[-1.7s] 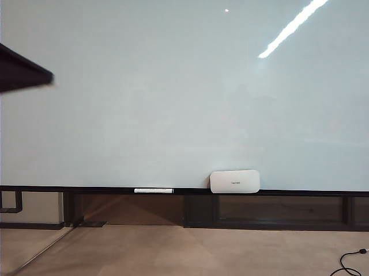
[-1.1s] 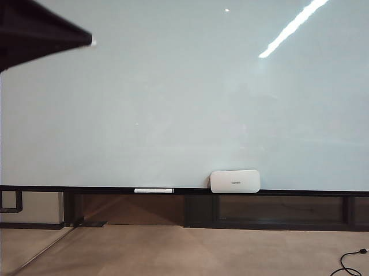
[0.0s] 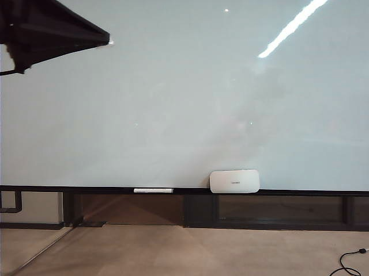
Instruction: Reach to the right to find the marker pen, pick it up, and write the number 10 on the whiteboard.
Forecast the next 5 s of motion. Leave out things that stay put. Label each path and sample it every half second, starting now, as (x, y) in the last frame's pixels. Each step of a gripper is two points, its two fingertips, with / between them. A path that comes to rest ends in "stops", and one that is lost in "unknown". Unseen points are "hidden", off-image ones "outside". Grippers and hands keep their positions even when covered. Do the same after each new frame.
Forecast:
robot's left gripper: (107, 39)/(107, 39) (121, 11)/(121, 11) (139, 30)/(139, 30) (143, 23)/(143, 23) (148, 37)/(148, 37) (149, 36)/(149, 36) (156, 61)/(156, 61) (160, 70)/(160, 70) (162, 73)/(162, 73) (166, 84)/(166, 84) (169, 82)/(169, 82)

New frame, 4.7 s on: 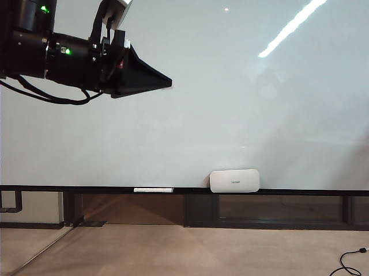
white marker pen: hidden hidden hidden hidden hidden hidden hidden hidden hidden (351, 65) (295, 49)
robot's left gripper: (169, 83)/(169, 83) (169, 82)/(169, 82) (169, 82)/(169, 82) (168, 84)/(168, 84) (168, 84)/(168, 84) (167, 86)/(167, 86) (167, 89)/(167, 89) (172, 73)/(172, 73) (165, 49)/(165, 49) (122, 30)/(122, 30) (66, 13)/(66, 13)
robot's right gripper: outside outside outside outside outside outside outside outside outside (354, 72)/(359, 72) (296, 50)/(300, 51)

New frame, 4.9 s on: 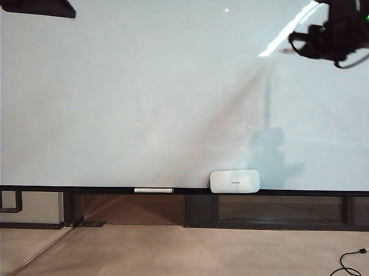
white marker pen: (298, 51) (277, 36) (235, 26) (212, 3) (195, 1) hidden hidden (189, 2) (187, 11) (184, 14) (180, 9)
robot's left gripper: (70, 13)/(70, 13) (60, 6)/(60, 6) outside outside outside outside outside outside outside stops
robot's right gripper: (300, 54)/(305, 55) (277, 35)/(282, 36) (236, 29)/(240, 31) (213, 5)/(217, 7) (196, 1)/(200, 3) outside outside/(195, 1) (189, 3)/(193, 5) (188, 14)/(192, 15) (187, 38)/(191, 39) (184, 50)/(188, 51)

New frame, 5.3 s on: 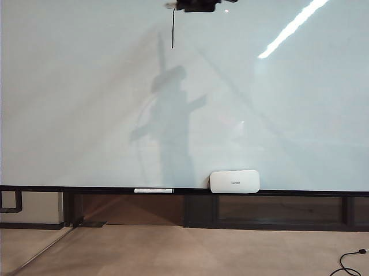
white marker pen: (178, 6) hidden hidden hidden (202, 2) (202, 3) (201, 8) (201, 24) (200, 41) (197, 13) hidden
robot's right gripper: (180, 10)/(184, 11) (195, 3)/(200, 4) outside outside (203, 5)/(208, 6) (205, 2)/(209, 3) (203, 12)/(207, 13) (203, 29)/(207, 30) (203, 54)/(208, 55) (199, 19)/(204, 20) outside

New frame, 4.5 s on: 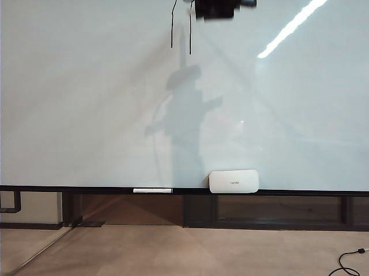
white marker pen: (197, 13) hidden hidden (204, 3) (207, 3) (214, 6) (218, 18) (217, 37) (217, 52) (217, 54) (195, 54)
robot's right gripper: (199, 20)/(204, 20) outside (203, 5)/(207, 5) (205, 8)/(210, 8) (206, 10)/(210, 10) (220, 16)/(224, 17) (221, 29)/(225, 29) (220, 59)/(225, 59) (220, 63)/(224, 63) (219, 63)/(224, 64) (198, 64)/(203, 64)

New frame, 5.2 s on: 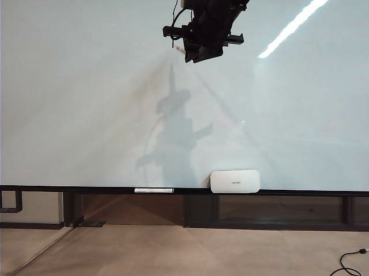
white marker pen: (185, 53) (191, 53) (198, 56) (199, 59) (202, 56) (208, 58) (215, 52) (225, 38) (233, 19) hidden hidden
robot's right gripper: (189, 60)/(194, 61) (194, 60)/(199, 60) (201, 61)/(206, 61) (201, 65)/(205, 66) (203, 62)/(208, 62) (211, 66)/(216, 67) (218, 64)/(222, 64) (226, 47)/(230, 47) (235, 29)/(240, 29) outside outside

